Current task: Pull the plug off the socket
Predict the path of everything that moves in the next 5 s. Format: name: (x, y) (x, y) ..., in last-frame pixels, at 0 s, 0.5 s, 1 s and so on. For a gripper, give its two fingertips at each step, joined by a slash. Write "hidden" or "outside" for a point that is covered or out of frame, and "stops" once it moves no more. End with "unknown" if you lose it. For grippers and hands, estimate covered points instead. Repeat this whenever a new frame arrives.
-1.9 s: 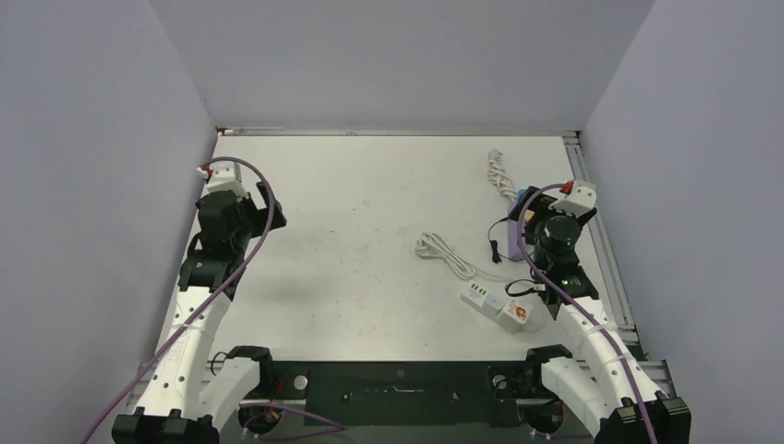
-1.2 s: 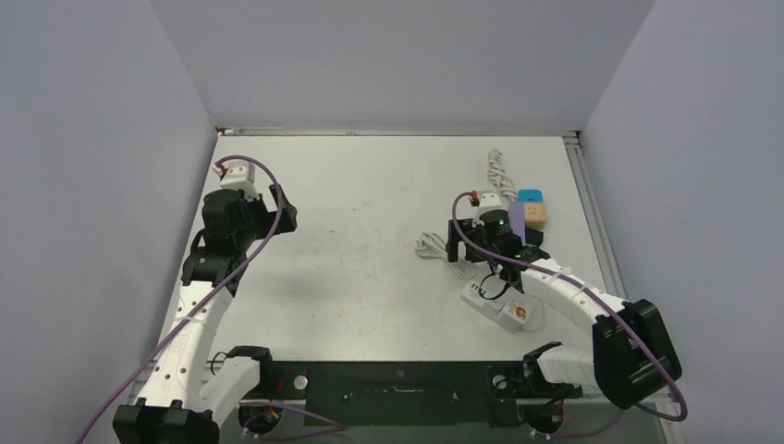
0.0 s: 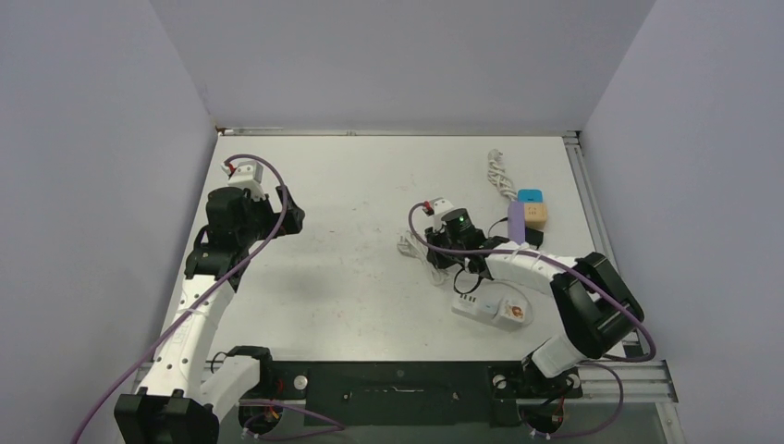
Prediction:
white power strip: (488, 310) (468, 328) (463, 332) (463, 332) (463, 333) (464, 340) (462, 340) (443, 324) (401, 288) (365, 260) (365, 259)
bundled white power cord: (421, 255) (352, 267) (331, 270) (332, 270) (332, 270) (332, 270) (332, 270) (328, 268) (306, 264) (276, 262) (276, 262)
white cube plug with orange picture: (513, 313) (483, 304) (472, 302) (472, 302) (472, 302) hidden hidden hidden hidden hidden hidden
small white charger plug: (488, 308) (471, 325) (468, 327) (468, 327) (468, 328) (469, 335) (468, 335) (446, 319) (401, 282) (364, 252) (364, 251)
robot's left gripper: (270, 216)/(303, 212) (270, 216)/(303, 212) (263, 214)/(297, 209) (263, 214)/(298, 210) (264, 214)/(299, 210) (264, 214)/(299, 210) (264, 215)/(299, 210) (264, 215)/(299, 210) (265, 215)/(299, 211) (268, 216)/(302, 211) (295, 206)/(326, 201)
robot's right gripper: (427, 258)/(429, 257) (340, 266)/(344, 263) (333, 264)/(360, 246) (421, 256)/(456, 253) (466, 281)/(501, 286) (458, 297)/(493, 303) (450, 306)/(486, 311) (439, 301)/(462, 301) (367, 251)/(387, 246) (341, 250)/(370, 237) (355, 238)/(383, 221)

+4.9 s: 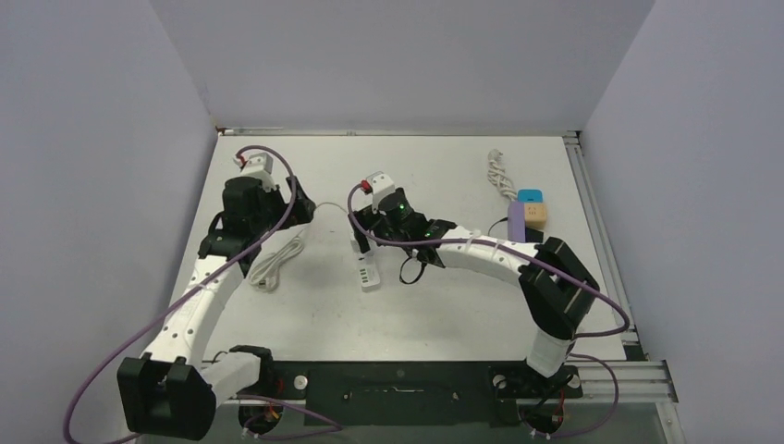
white power strip: (365, 259) (366, 259) (368, 259) (369, 258) (370, 258) (371, 257) (372, 255) (374, 254) (376, 254) stops
white cube plug with orange picture: hidden (364, 229) (365, 228) (367, 228) (368, 228) (370, 227) (371, 226) (374, 225) (376, 224) stops
robot's left gripper: (283, 210)/(315, 204) (341, 212)/(366, 208) (343, 215)/(368, 211) (343, 224)/(368, 220) (349, 226)/(369, 223) (348, 233)/(366, 231) (354, 230)/(367, 229) (360, 230)/(372, 229) (365, 233)/(374, 231) (368, 227)/(376, 226) (371, 229)/(378, 228)
robot's right gripper: (354, 236)/(382, 220) (356, 257)/(380, 240) (359, 253)/(377, 243) (364, 259)/(377, 252) (365, 257)/(374, 253) (362, 257)/(374, 250) (367, 251)/(375, 248) (369, 249)/(377, 246) (372, 252)/(380, 248) (376, 245)/(384, 242) (378, 248)/(386, 245)

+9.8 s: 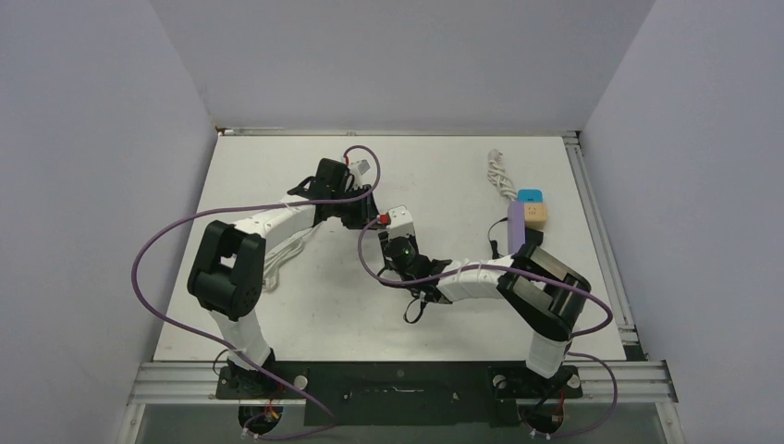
robot's left gripper: (379, 228)/(384, 227) (379, 227)/(384, 226) (380, 228)/(385, 227) (380, 228)/(385, 227) (380, 228)/(385, 227) (381, 228)/(386, 228) (382, 230)/(387, 229) (381, 230)/(388, 229) (354, 219)/(377, 219) (328, 205)/(354, 202) (329, 214)/(356, 211)
robot's right gripper: (387, 246)/(395, 243) (388, 243)/(397, 241) (388, 246)/(396, 243) (388, 246)/(396, 243) (388, 246)/(397, 243) (391, 245)/(400, 242) (391, 246)/(399, 244) (394, 244)/(403, 241) (438, 212)/(446, 212) (414, 214)/(421, 214) (414, 217)/(432, 217)

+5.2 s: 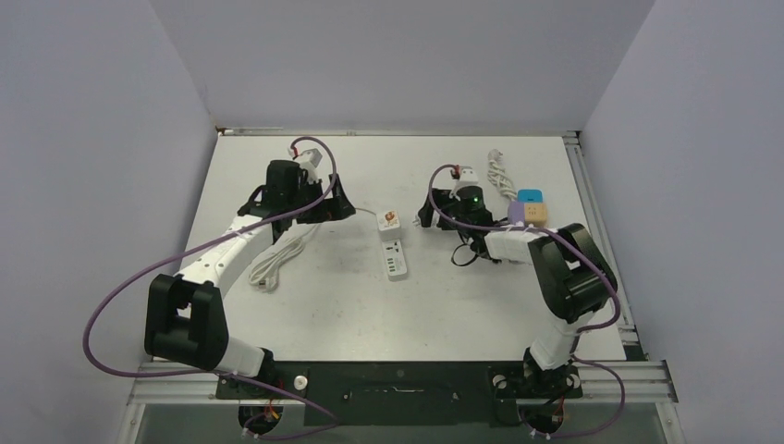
robot's left gripper: (328, 213)/(355, 210) (324, 211)/(352, 207) (319, 208)/(348, 204) (321, 211)/(350, 207) (358, 234)/(383, 229) (386, 253)/(405, 246) (395, 262)/(405, 257) stops
robot's right gripper: (418, 213)/(443, 213) (371, 218)/(401, 208) (373, 224)/(403, 213) (377, 225)/(395, 218) (395, 215)/(413, 214) (396, 218)/(413, 219) stops

